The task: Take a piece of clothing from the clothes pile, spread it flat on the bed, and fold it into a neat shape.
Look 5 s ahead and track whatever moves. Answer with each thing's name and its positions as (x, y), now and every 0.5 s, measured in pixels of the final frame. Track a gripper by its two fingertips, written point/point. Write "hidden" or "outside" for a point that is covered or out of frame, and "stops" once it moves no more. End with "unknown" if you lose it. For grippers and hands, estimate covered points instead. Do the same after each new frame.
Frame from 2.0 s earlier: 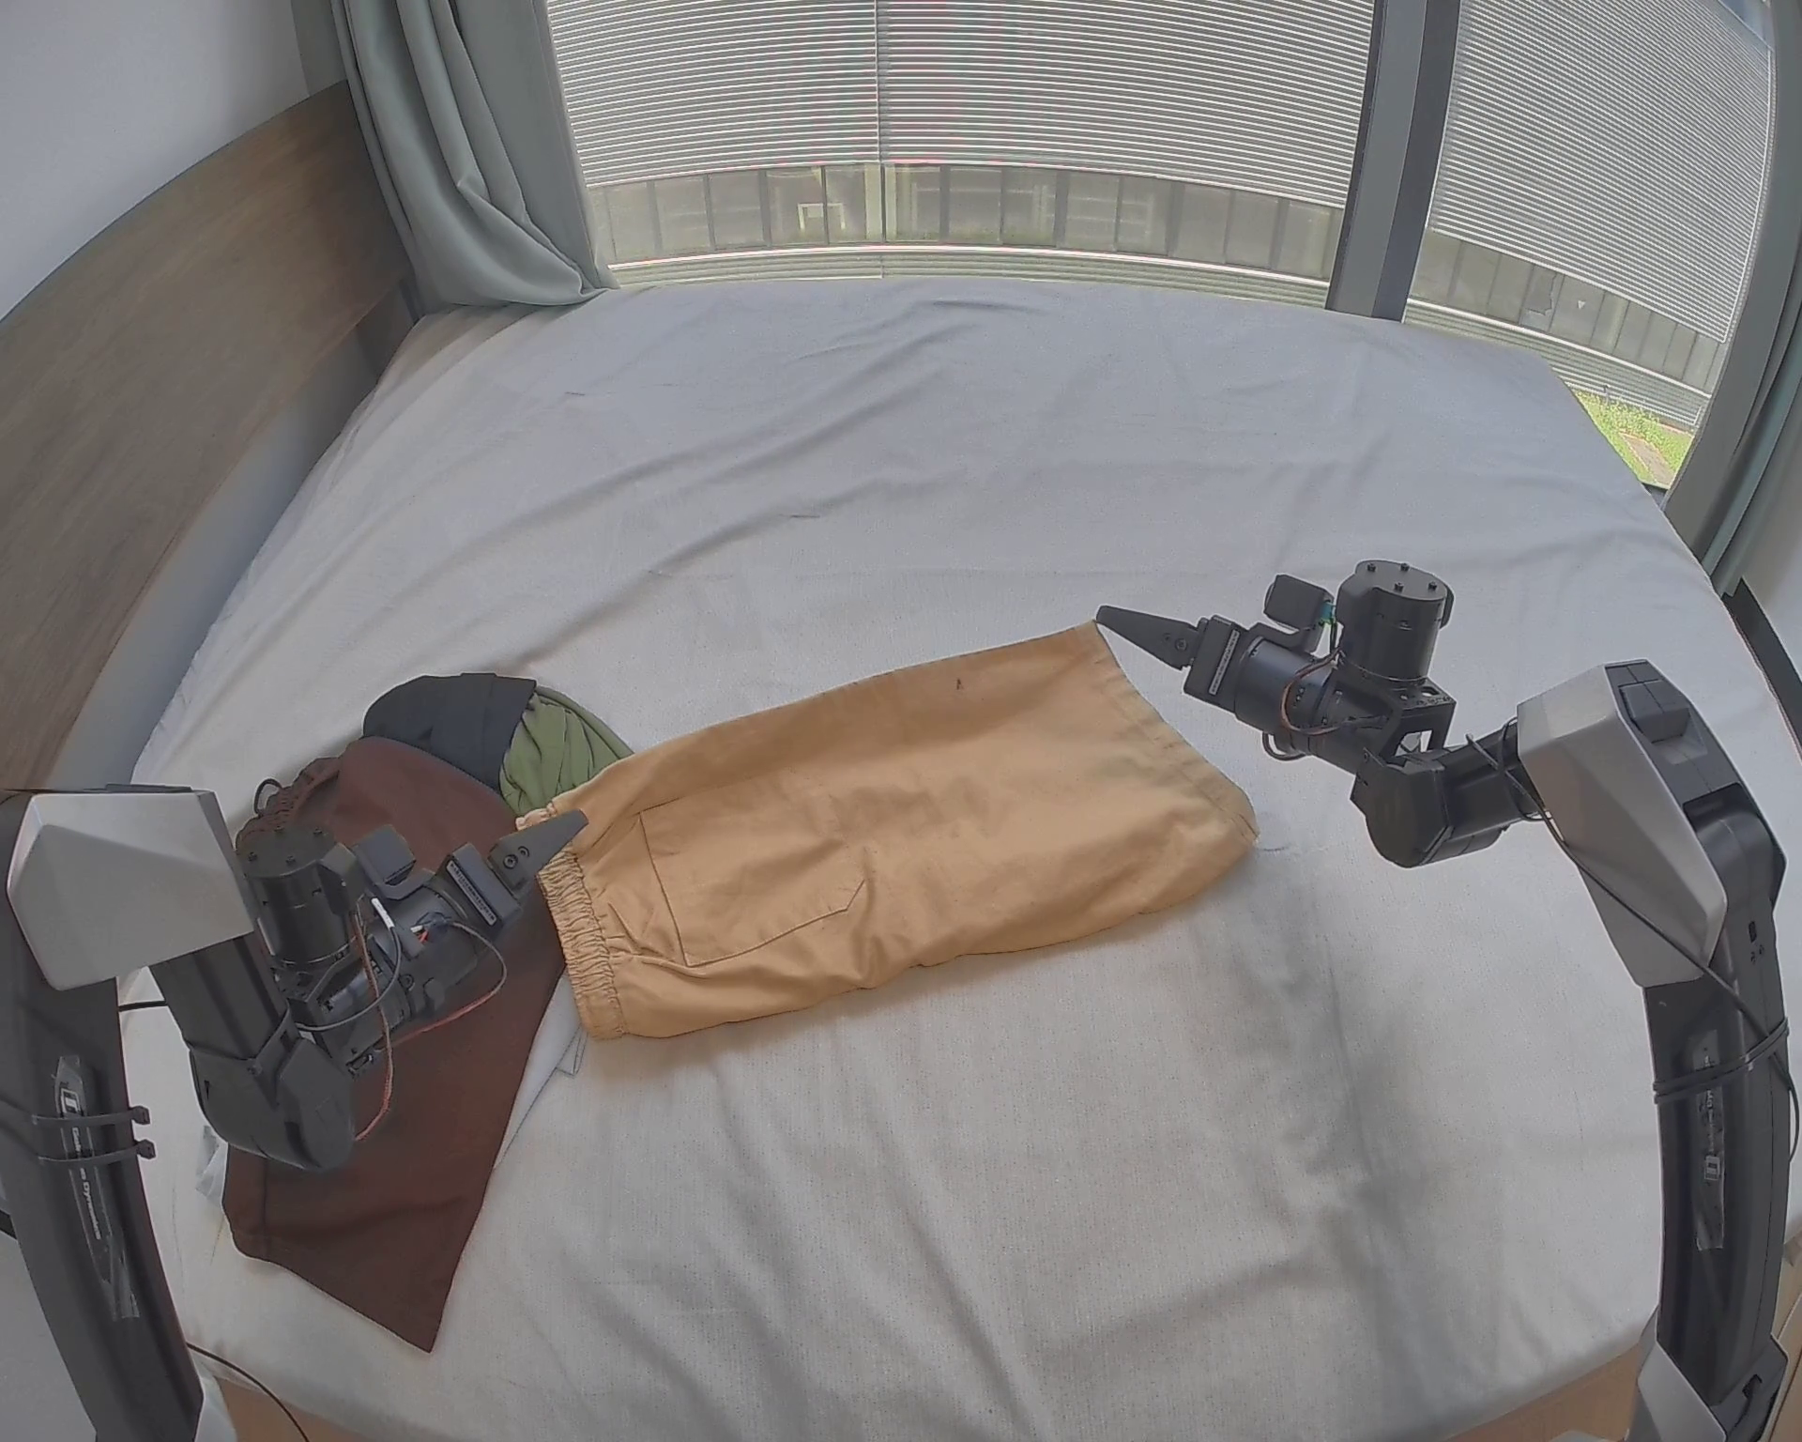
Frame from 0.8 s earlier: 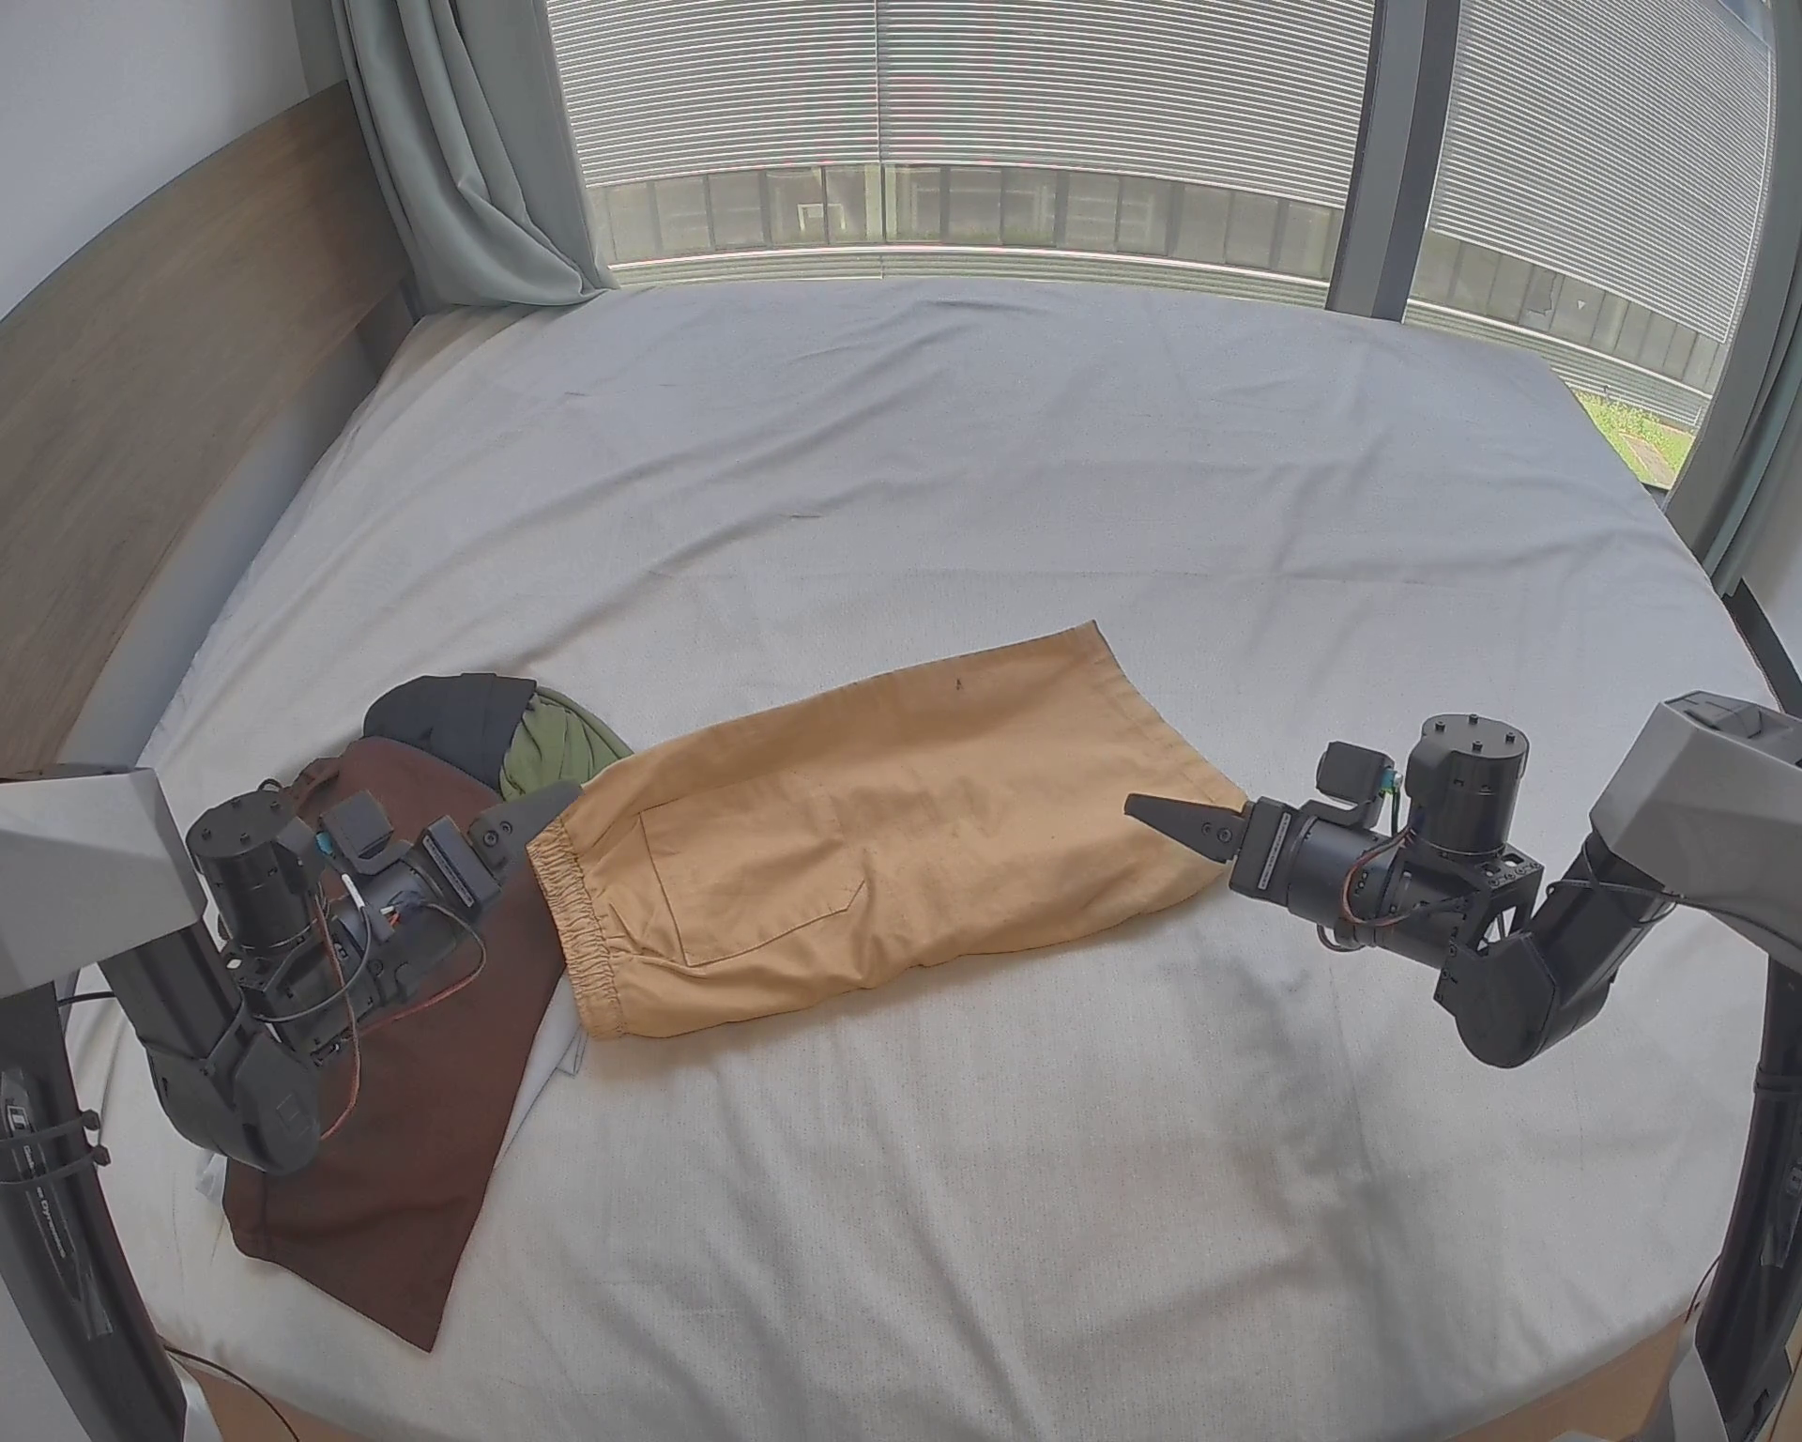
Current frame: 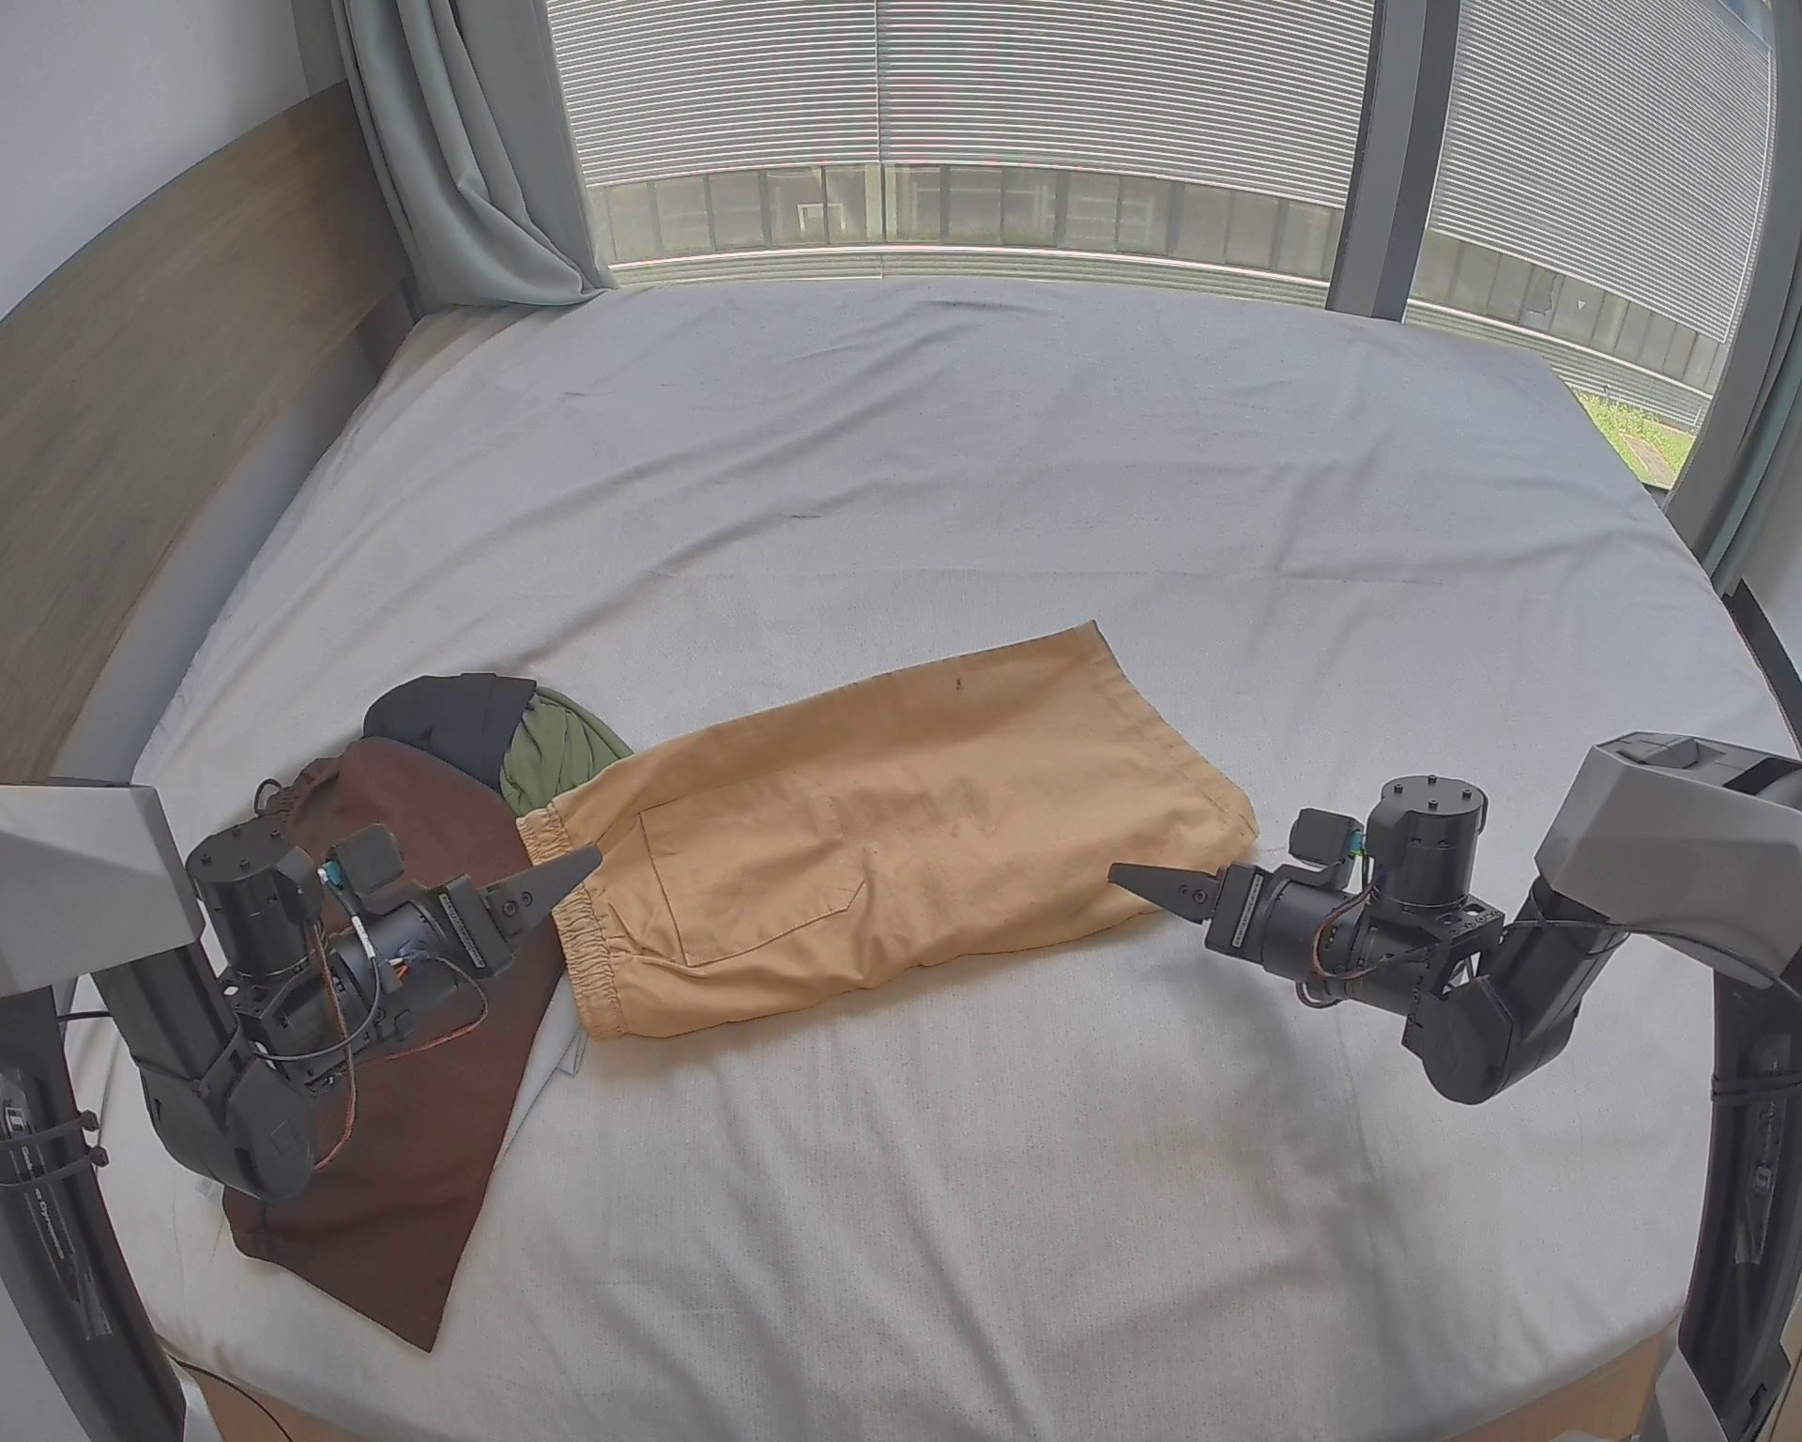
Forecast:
tan shorts: (895, 834) (895, 834) (895, 834) (895, 834) (898, 837) (904, 842) (918, 861) (947, 902) (977, 949) stops
robot's left gripper: (523, 884)/(596, 859) (524, 887)/(597, 862) (529, 894)/(603, 869) (530, 896)/(603, 871) (535, 900)/(609, 876) (550, 908)/(623, 885) (551, 906)/(624, 884) (559, 915)/(636, 901) (566, 929)/(643, 923) (570, 944)/(652, 948) (573, 947)/(654, 951)
robot's right gripper: (1116, 866)/(1186, 891) (1104, 873)/(1173, 904) (1067, 879)/(1134, 914) (1023, 862)/(1086, 902) (1037, 878)/(1073, 901) (1063, 896)/(1067, 898) (1079, 918)/(1082, 920) (1113, 989)/(1117, 991) (1141, 1056)/(1145, 1057) (1141, 1071)/(1145, 1072) (1141, 1074)/(1156, 1078)

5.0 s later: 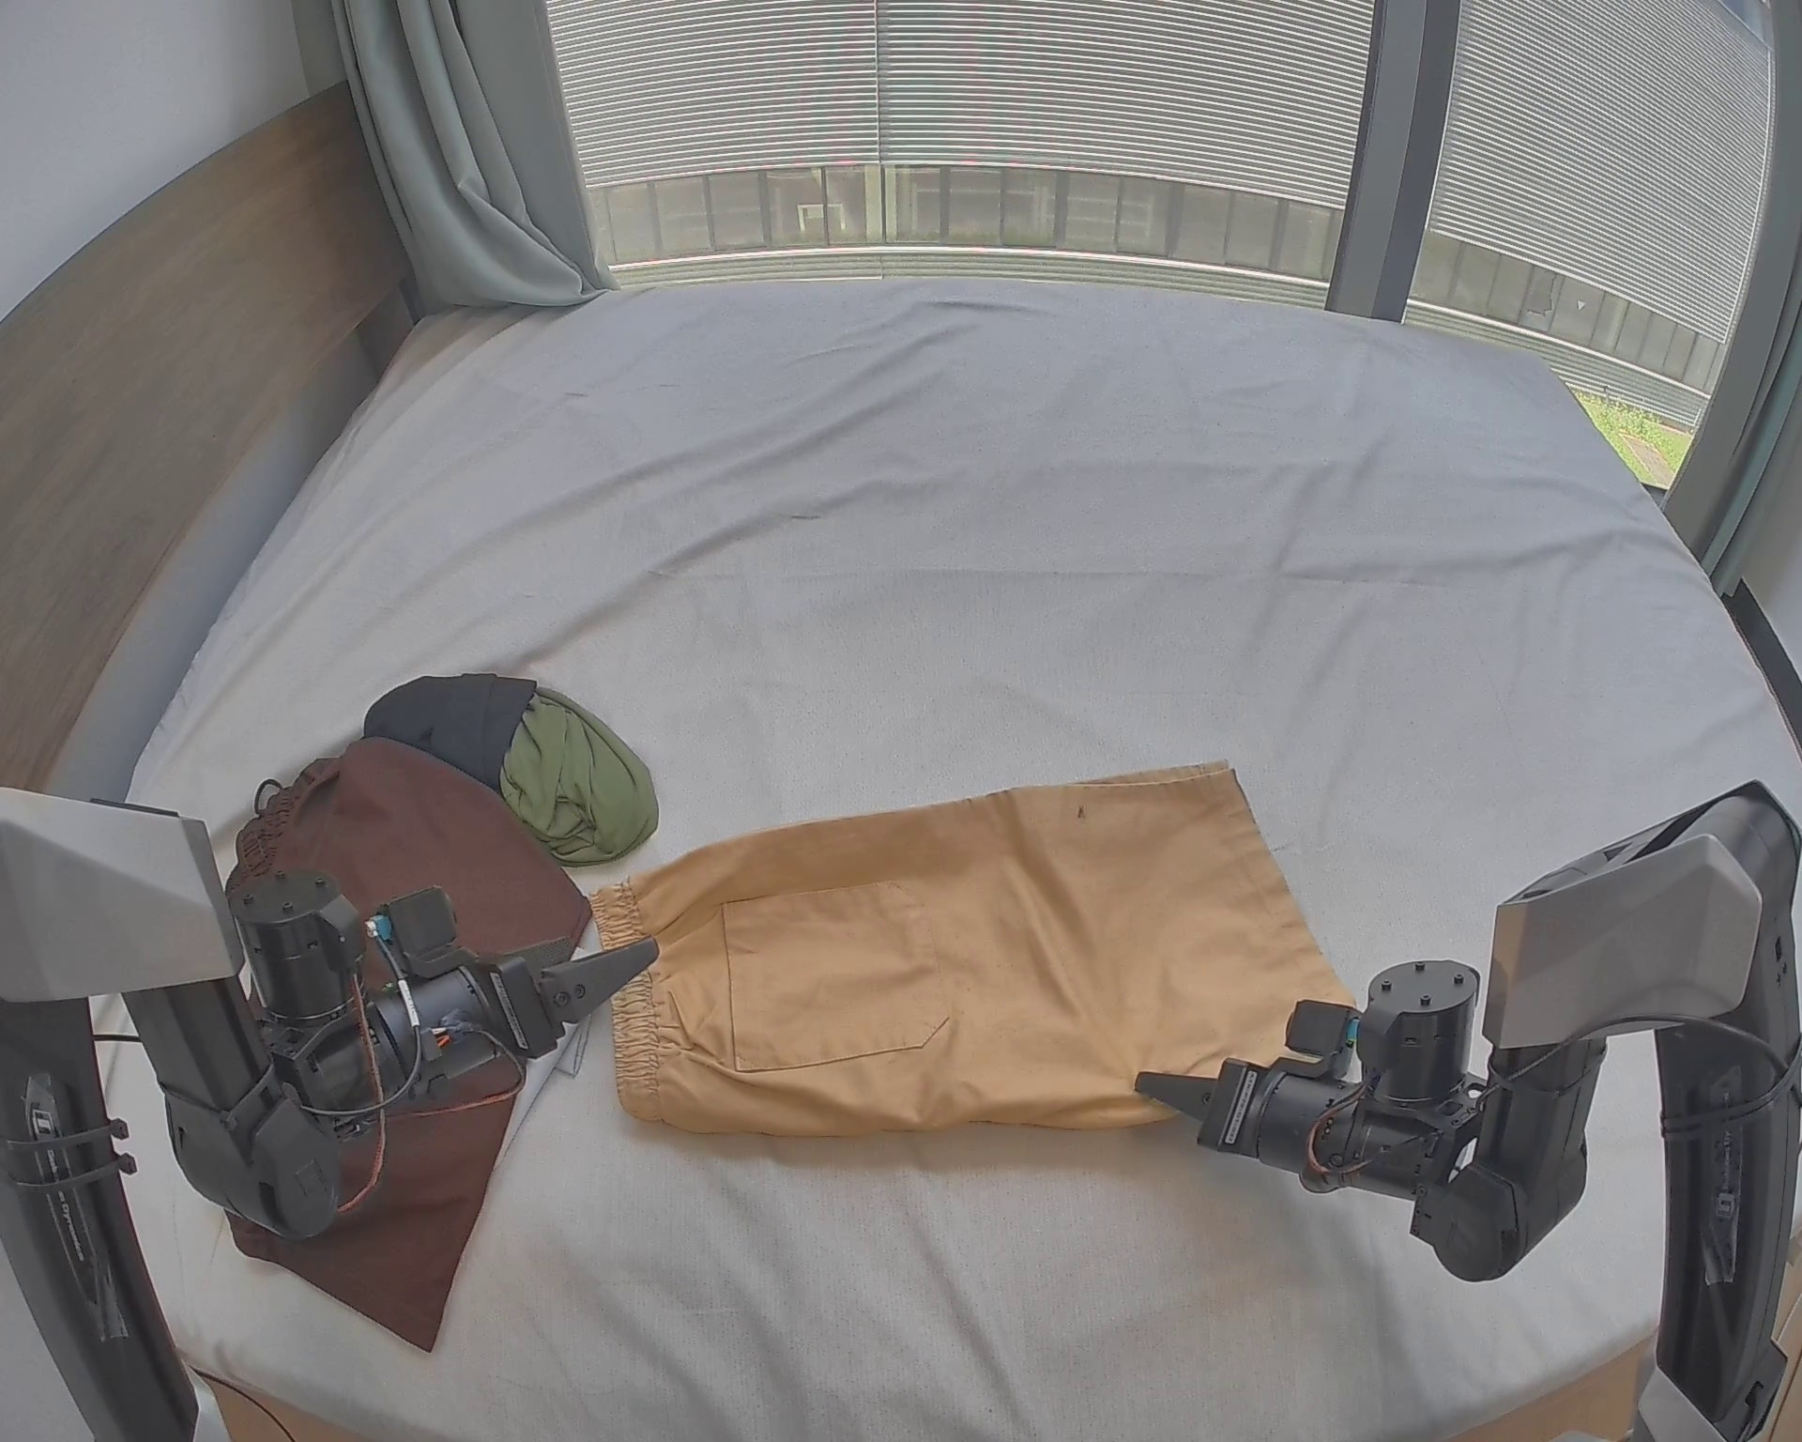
robot's left gripper: (573, 947)/(654, 951) (573, 948)/(654, 954) (575, 953)/(654, 962) (581, 962)/(659, 973) (588, 992)/(665, 999) (603, 1023)/(675, 1013) (618, 1050)/(690, 1039) (648, 1049)/(709, 1002) (664, 1017)/(729, 960) (693, 998)/(702, 991) (690, 1008)/(698, 1002)
robot's right gripper: (1141, 1074)/(1156, 1078) (1101, 1151)/(1182, 1146) (1119, 1142)/(1190, 1126) (1139, 1047)/(1205, 1039) (1141, 1037)/(1207, 1030) (1137, 1044)/(1205, 1037) (1131, 1054)/(1199, 1047) stops

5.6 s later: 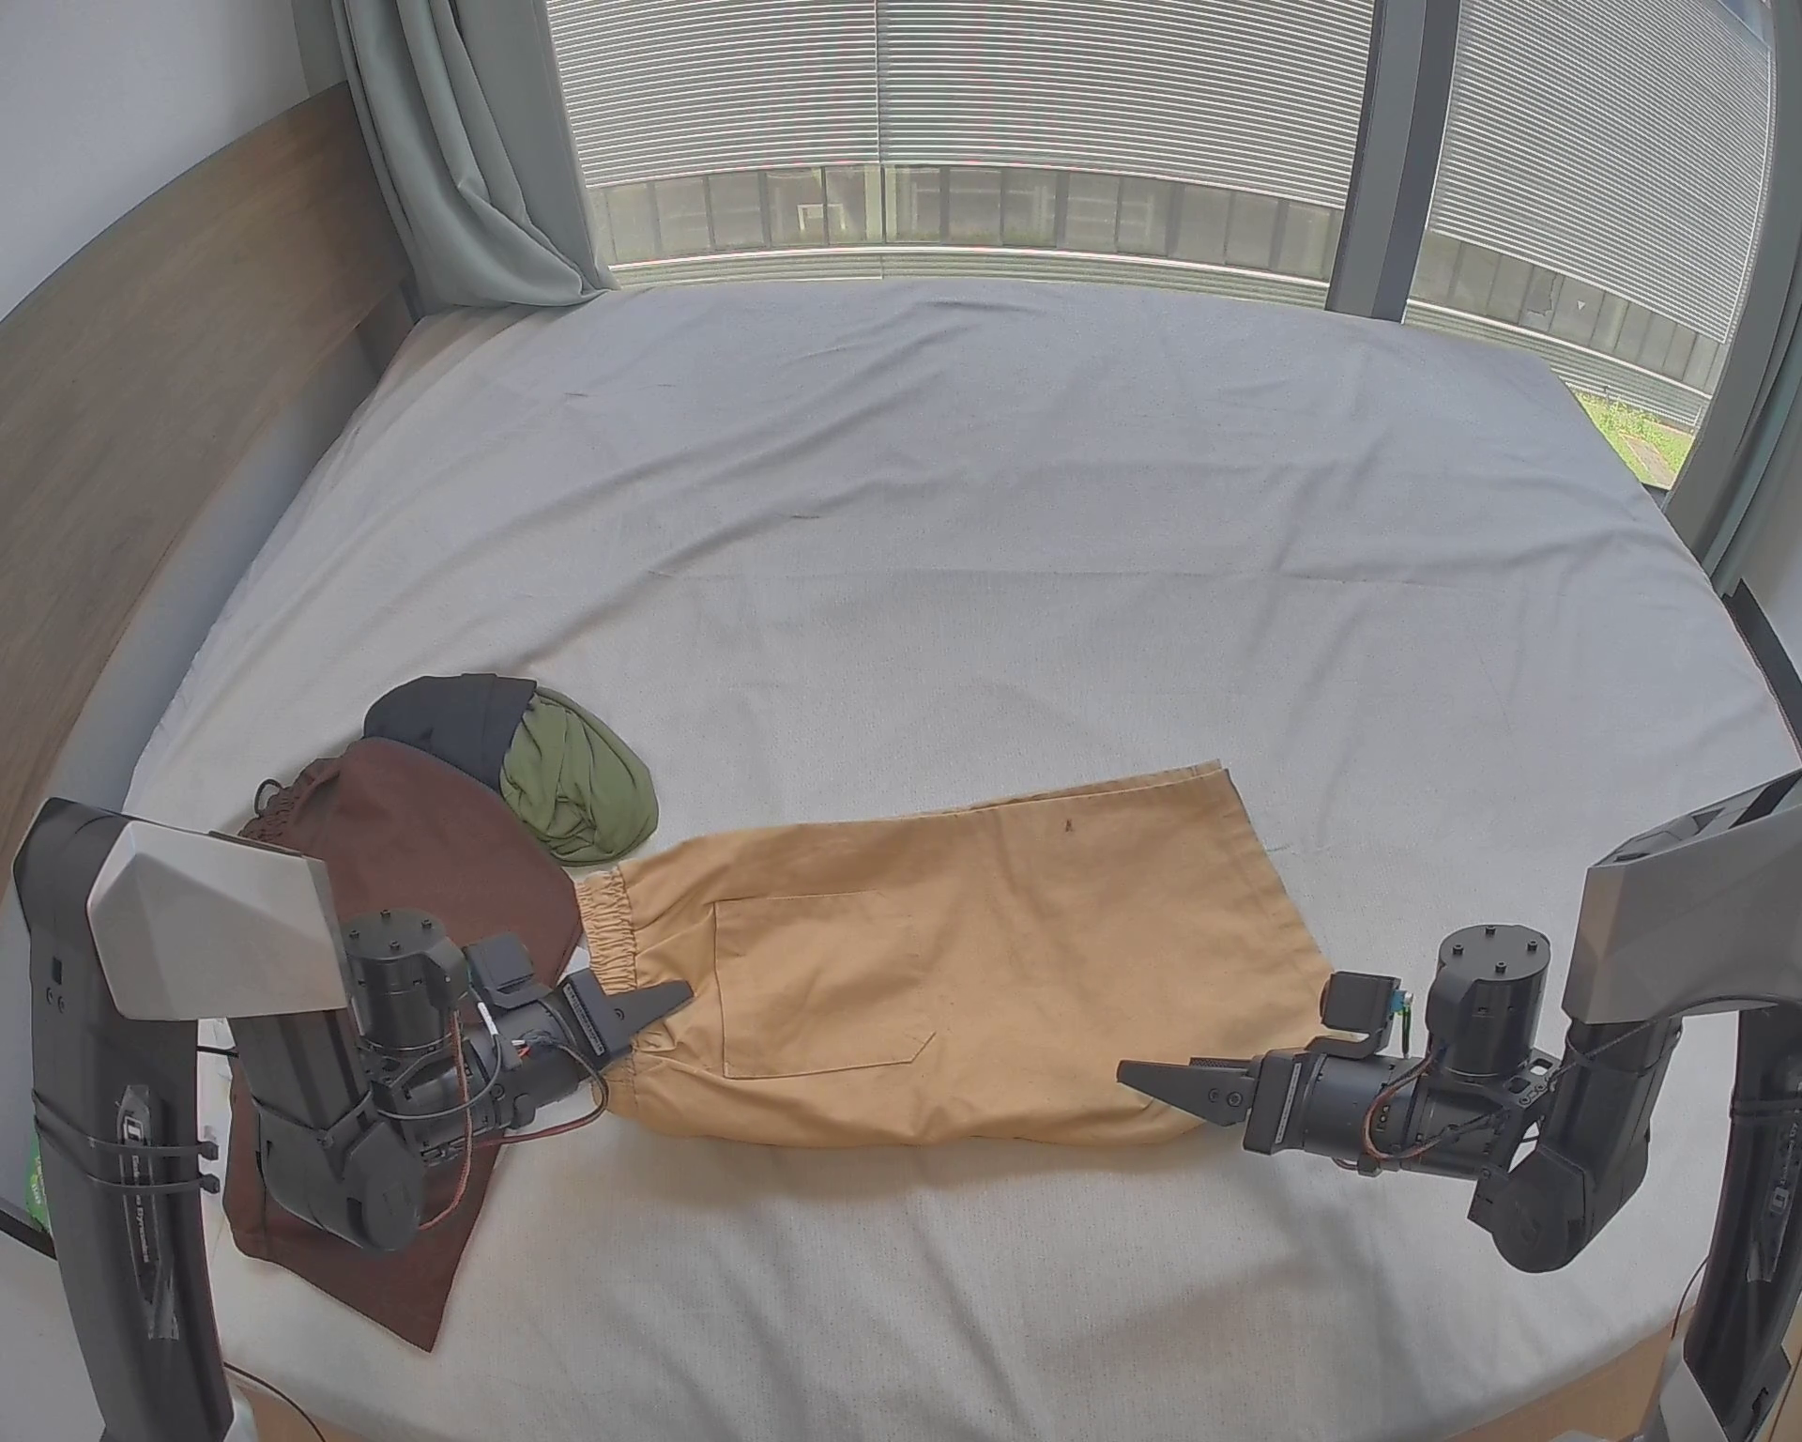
tan shorts: (969, 969) (959, 971) (935, 979) (903, 990) (871, 1001) (867, 1007) (893, 1007) (920, 1004) (944, 1003) (969, 1003) (991, 1003)
robot's left gripper: (681, 999)/(688, 993) (678, 998)/(686, 992) (642, 983)/(650, 978) (597, 990)/(604, 986) (549, 1005)/(555, 1001) (566, 979)/(572, 975) (648, 943)/(656, 939) (700, 923)/(708, 920) (768, 910)/(777, 907) (826, 900)/(835, 896) (890, 901)/(899, 896)
robot's right gripper: (1124, 1064)/(1193, 1059) (1123, 1067)/(1193, 1059) (1123, 1064)/(1193, 1055) (1124, 1059)/(1194, 1050) (1121, 1062)/(1191, 1052) (1119, 1064)/(1190, 1052) (1120, 1062)/(1191, 1050) (1119, 1061)/(1190, 1049) (1122, 1054)/(1192, 1042) (1129, 1041)/(1198, 1030) (1137, 1017)/(1206, 1009)

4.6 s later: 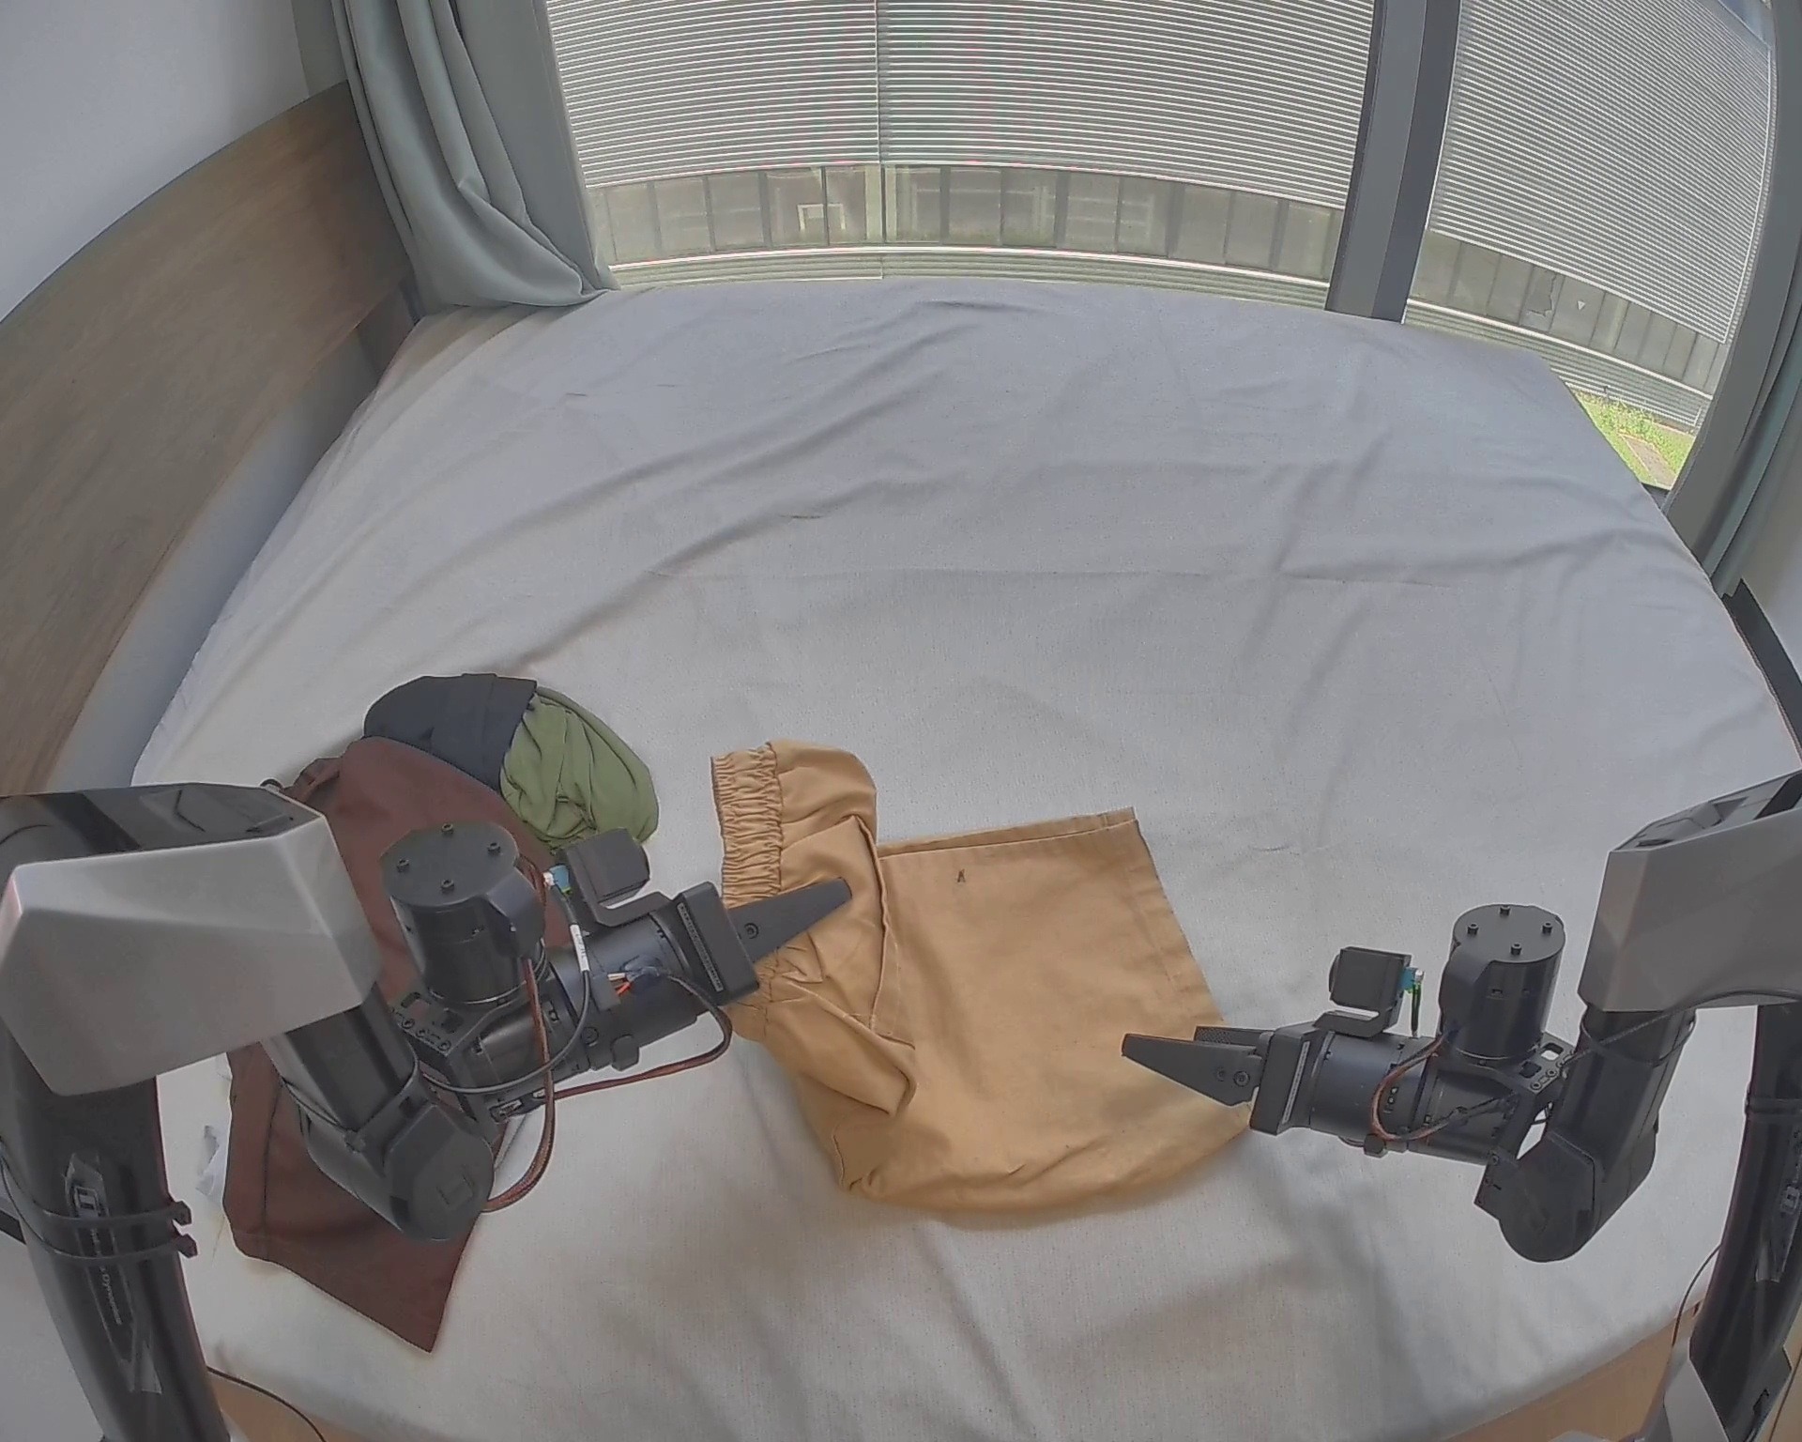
tan shorts: (974, 1003) (995, 1003) (1011, 1003) (1021, 1009) (1031, 1015) stops
robot's left gripper: (836, 899)/(845, 894) (906, 895)/(914, 890) (967, 904)/(975, 899) (1003, 930)/(1011, 925) (969, 942)/(1036, 896) (892, 909)/(958, 858) (768, 904)/(849, 885) (647, 905)/(739, 920) (597, 917)/(696, 975) (572, 895)/(664, 989) (560, 890)/(651, 983)
robot's right gripper: (1129, 1038)/(1199, 1028) (1137, 1012)/(1206, 1004) (1150, 977)/(1218, 973) (1154, 967)/(1221, 964) (1154, 968)/(1221, 964) (1139, 985)/(1207, 980) (1113, 1031)/(1184, 1023) (1105, 1101)/(1181, 1086) (1103, 1123)/(1181, 1108) (1126, 1080)/(1203, 1063) (1174, 1053)/(1251, 1037)

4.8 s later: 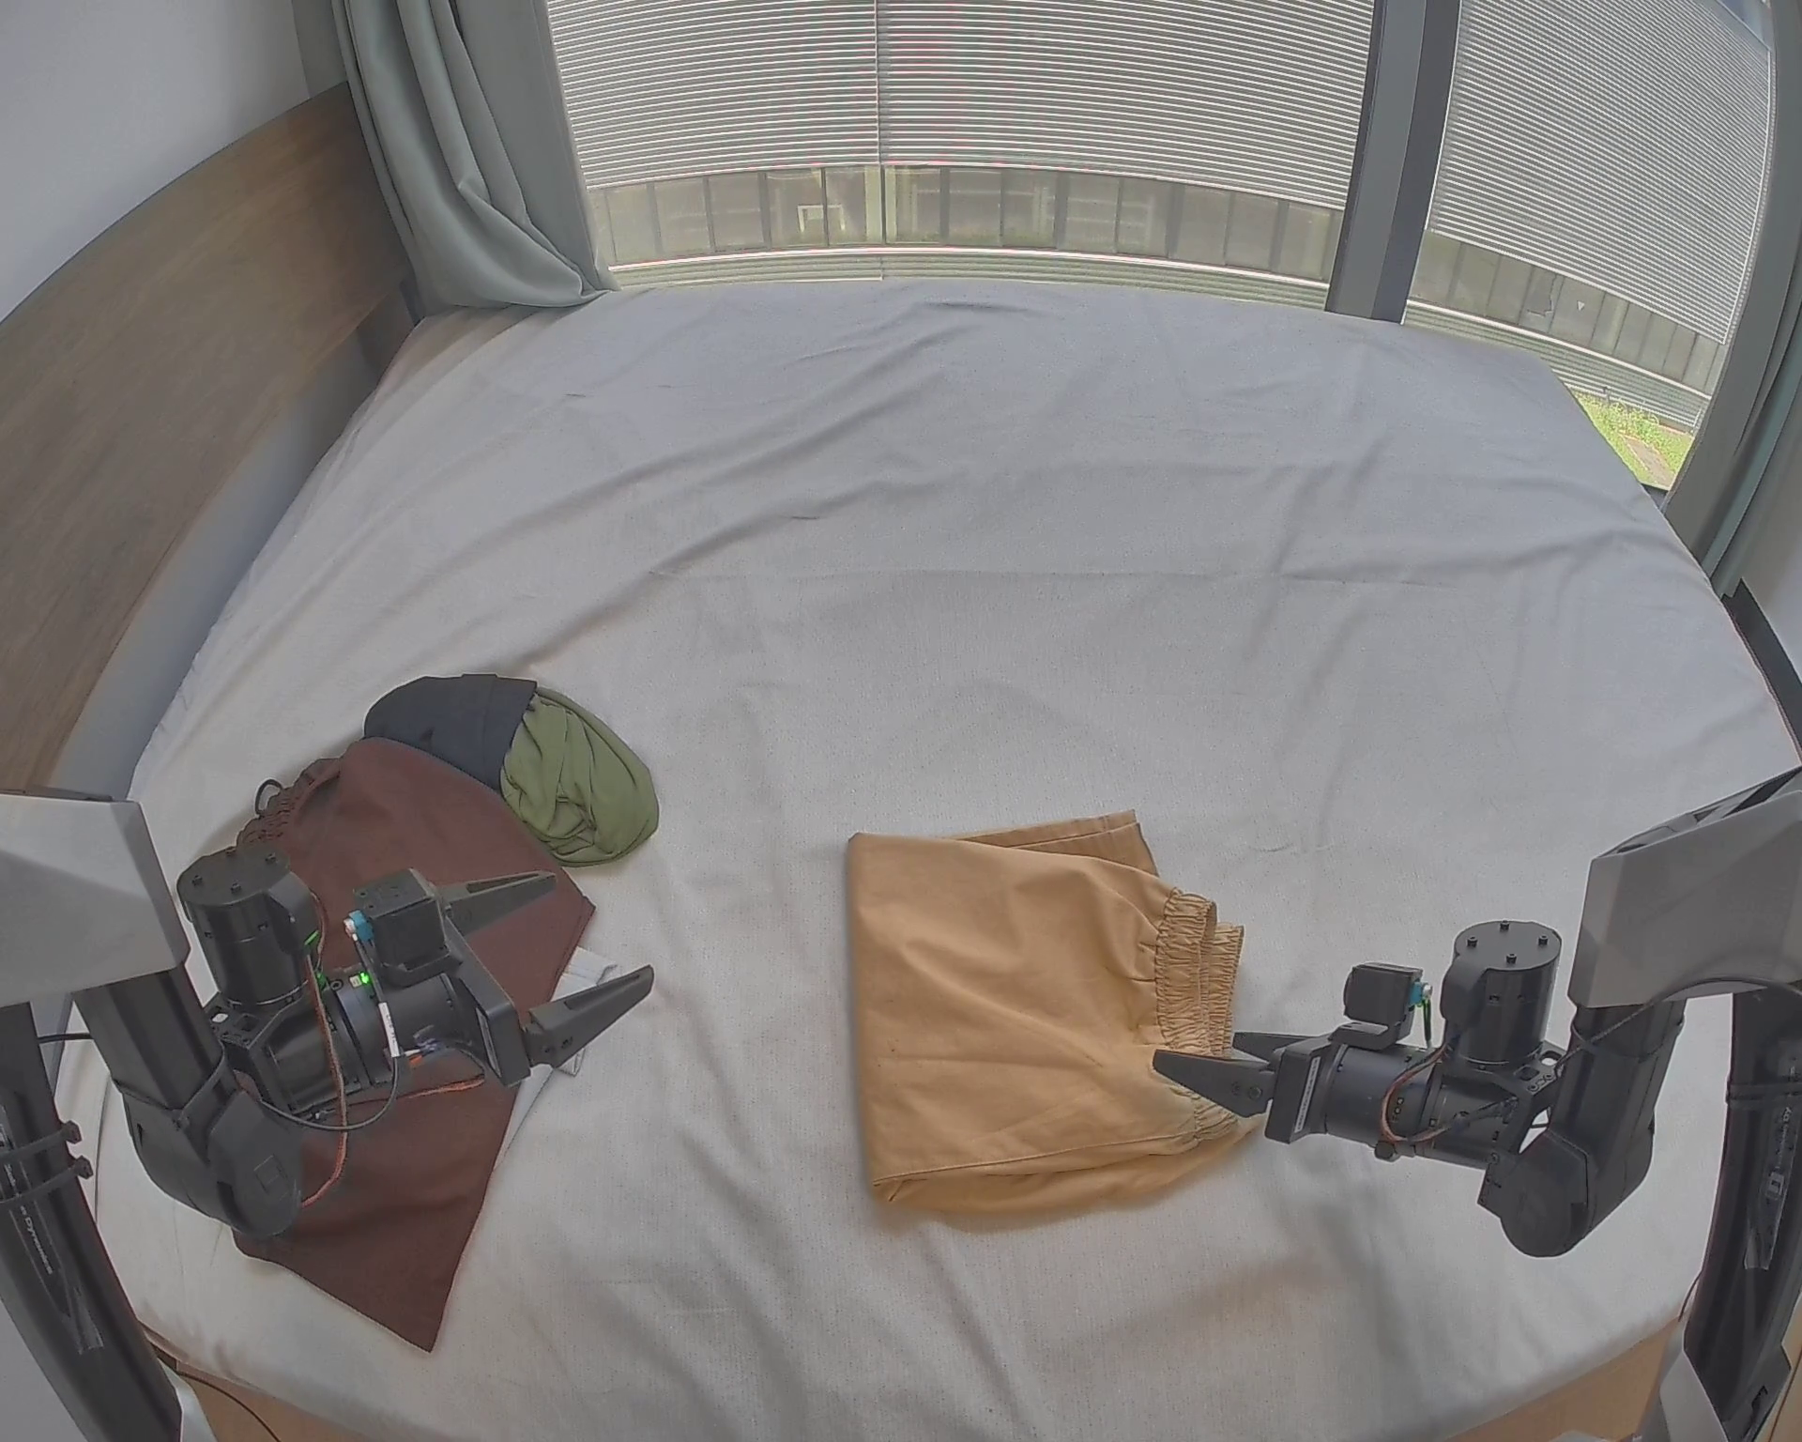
tan shorts: (1036, 1017) (1036, 1017) (1036, 1017) (1036, 1017) (1034, 1014) (1032, 1012) (1027, 1006) (1018, 989) (1015, 951) (1020, 888) (1016, 799)
robot's right gripper: (1159, 1053)/(1236, 1036) (1176, 1076)/(1253, 1063) (1149, 1095)/(1225, 1086) (1107, 1095)/(1181, 1095) (1139, 1099)/(1150, 1099) (1137, 1082)/(1148, 1081) (1119, 1050)/(1130, 1048) (1088, 997)/(1098, 996) (1087, 934)/(1096, 933) (1093, 836)/(1100, 837) (1095, 733)/(1099, 736)

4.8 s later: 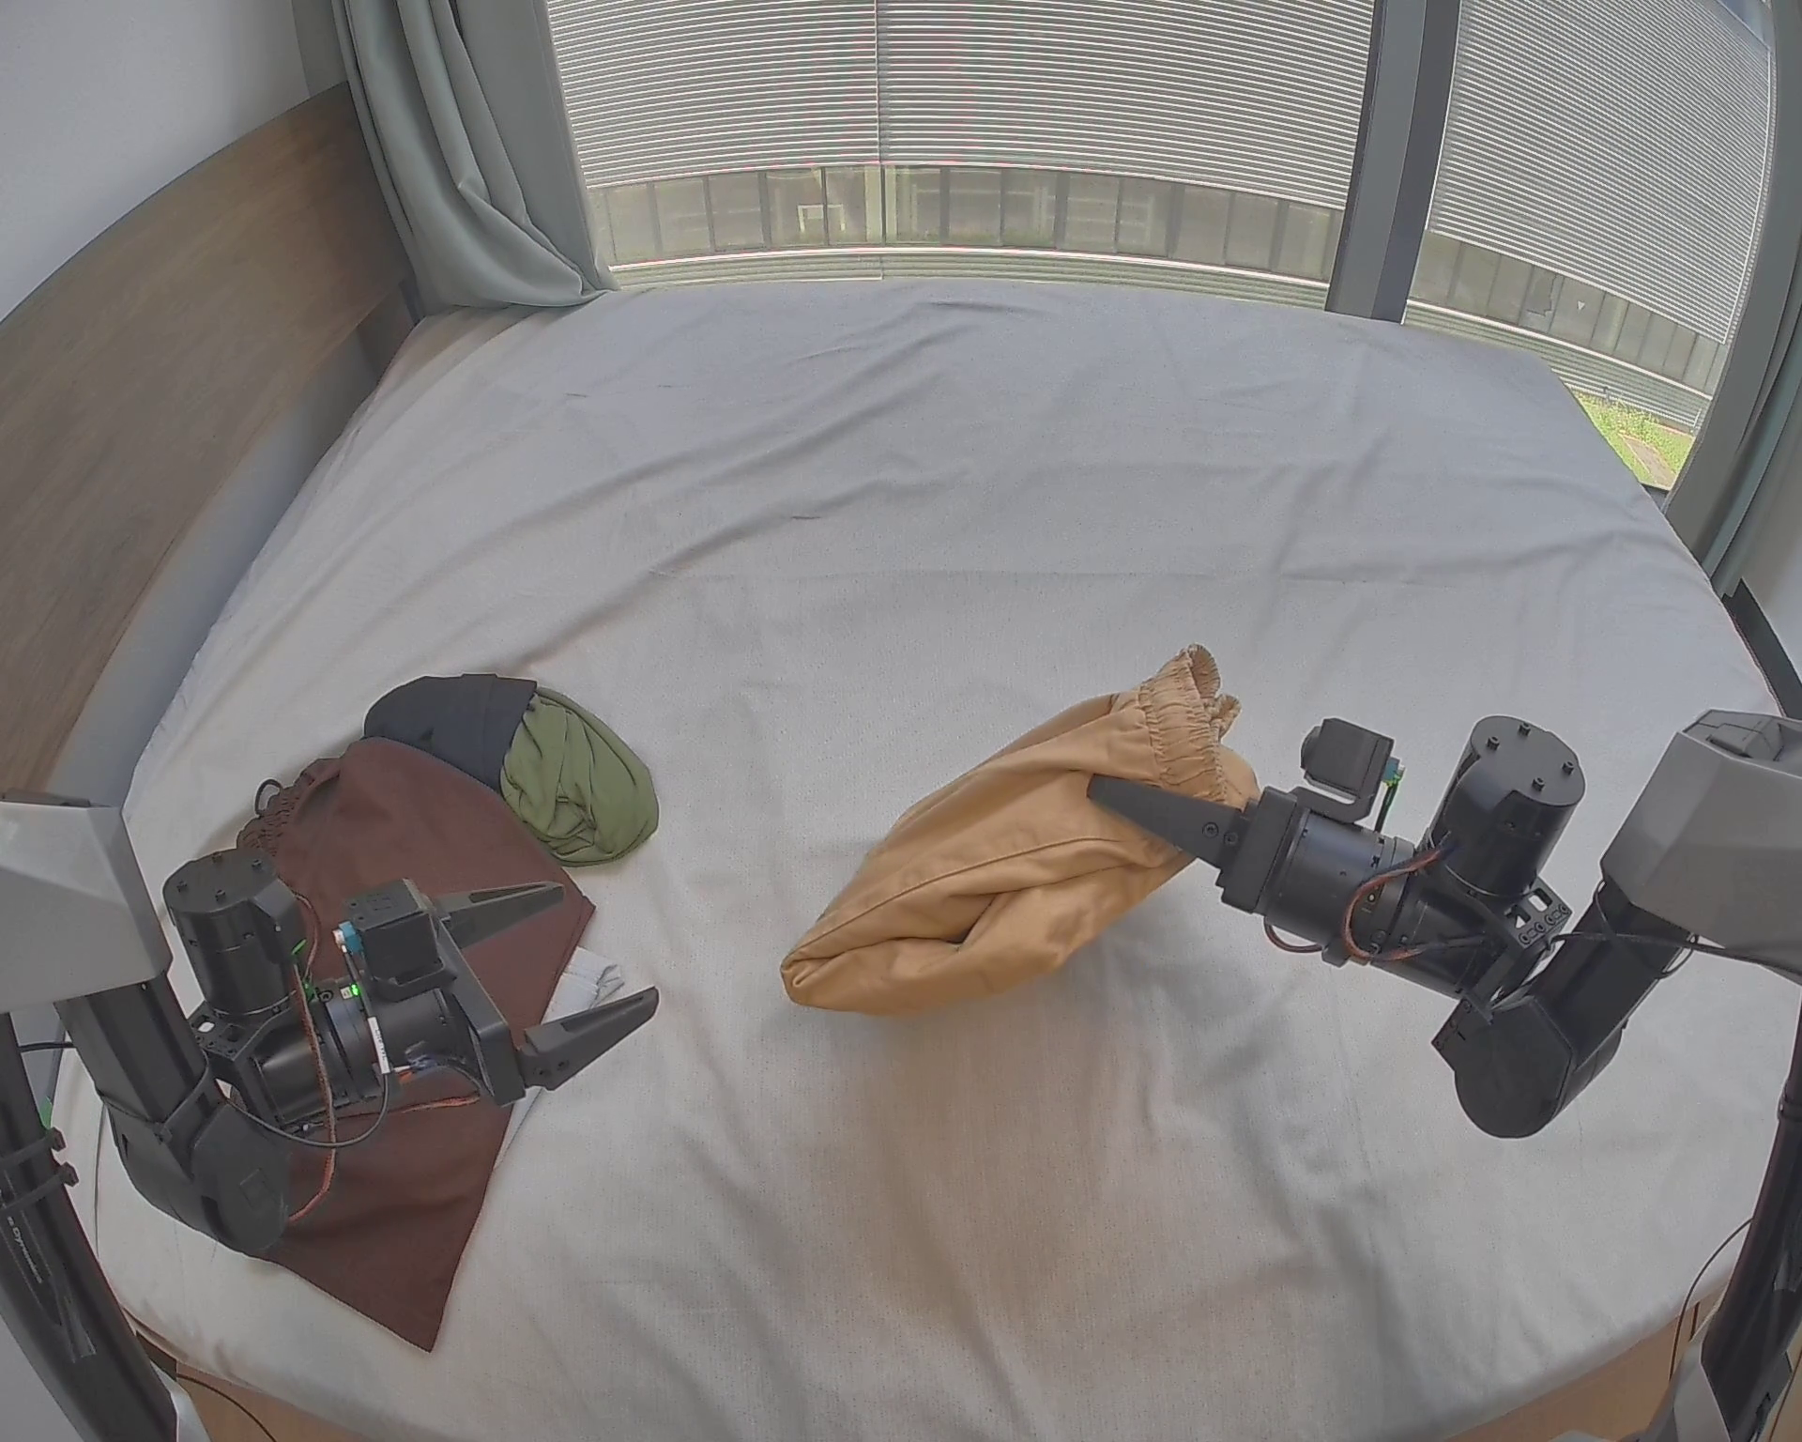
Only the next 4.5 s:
tan shorts: (1025, 848) (1002, 727) (986, 690) (969, 653) (952, 617) (944, 709) (948, 759) (961, 780) (971, 797) (971, 797)
robot's right gripper: (1096, 780)/(1102, 782) (1082, 652)/(1086, 657) (1031, 580)/(1036, 587) (1005, 635)/(1011, 641) (1007, 537)/(1013, 544) (993, 636)/(1000, 643) (1038, 777)/(1045, 783) (1039, 814)/(1054, 823) (1081, 812)/(1132, 842) (1139, 729)/(1190, 757)

